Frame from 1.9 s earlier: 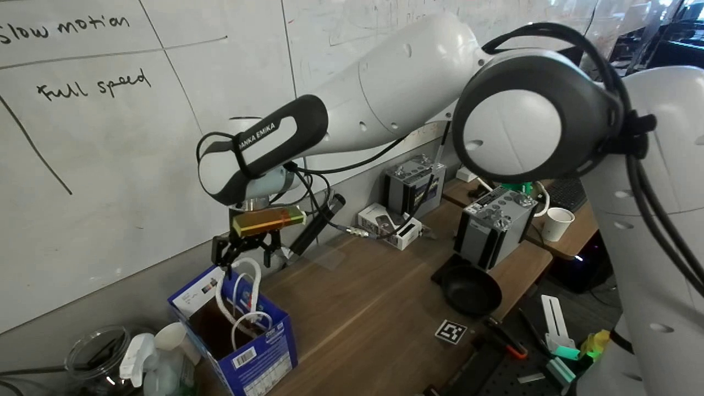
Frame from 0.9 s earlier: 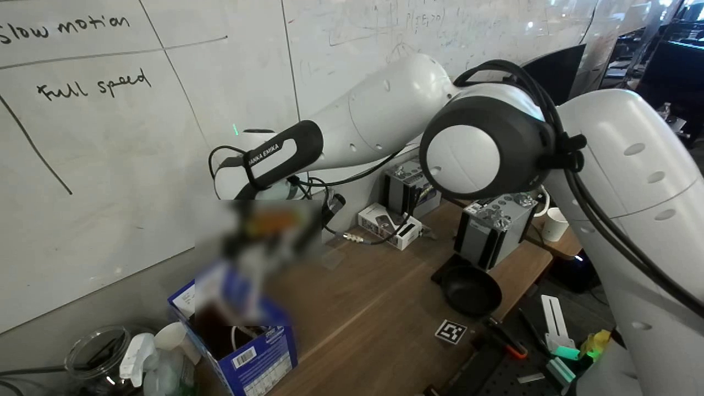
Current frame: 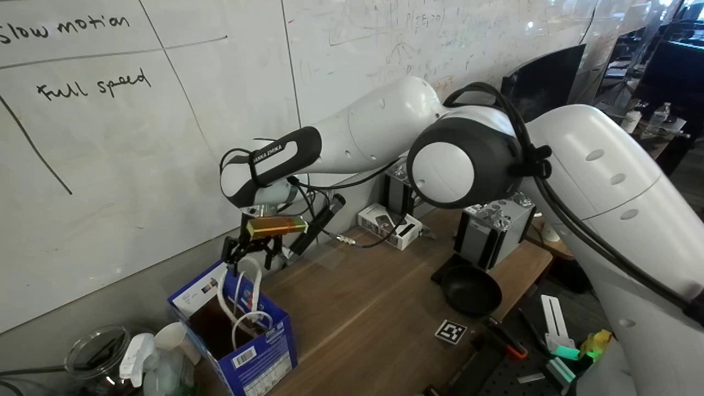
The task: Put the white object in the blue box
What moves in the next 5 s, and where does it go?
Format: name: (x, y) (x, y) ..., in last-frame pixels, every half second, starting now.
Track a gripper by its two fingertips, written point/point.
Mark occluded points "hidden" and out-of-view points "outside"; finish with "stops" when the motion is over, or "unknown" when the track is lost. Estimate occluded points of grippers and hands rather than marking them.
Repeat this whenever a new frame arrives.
gripper: (267, 268)/(237, 275) (251, 264)/(218, 269) (223, 290)/(184, 296) (220, 326)/(178, 340) (221, 302)/(181, 313) (237, 264)/(199, 269) (265, 242)/(232, 241) (289, 256)/(261, 253) (286, 275)/(259, 270) (278, 279)/(252, 271) (268, 289)/(242, 280)

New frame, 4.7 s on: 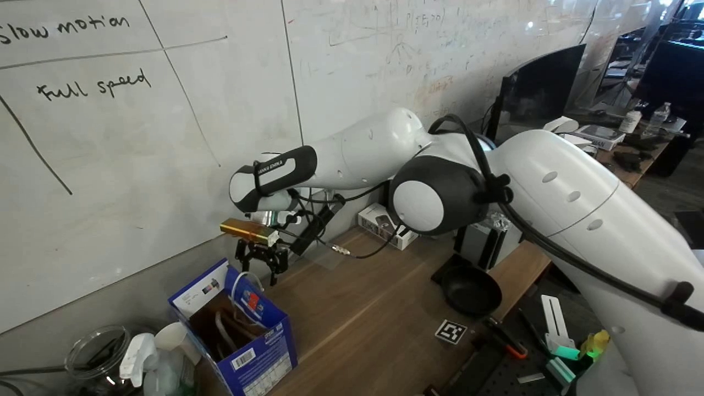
white cable: (240, 315) (239, 315) (239, 315) (238, 315) (238, 315) (237, 314) (235, 311) (231, 307) (222, 303) (224, 314) (234, 332)
gripper: (274, 284)/(248, 275) (267, 288)/(240, 279) (261, 282)/(235, 272) (260, 281)/(235, 271) (255, 284)/(241, 278) (248, 281)/(247, 280) (240, 275)/(238, 274) (220, 260)/(217, 259) (197, 258)/(194, 257) (210, 271)/(206, 270) (236, 280)/(213, 276)

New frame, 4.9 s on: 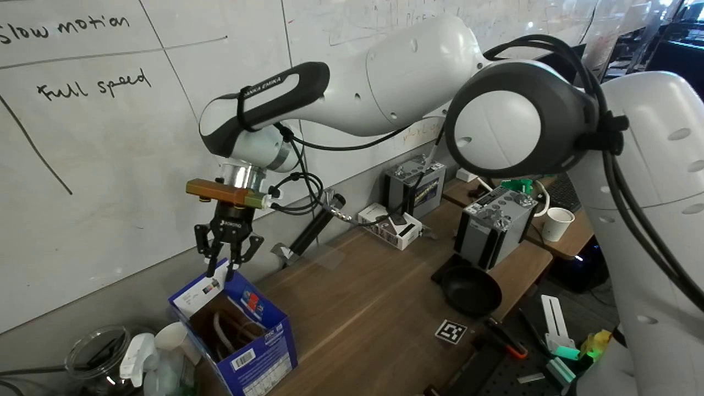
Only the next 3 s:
gripper: (229, 280)/(213, 277) (284, 263)/(241, 266) (363, 200)/(325, 214) (423, 173)/(398, 190) (461, 175)/(442, 195) (484, 196)/(467, 217) (489, 206)/(473, 227)

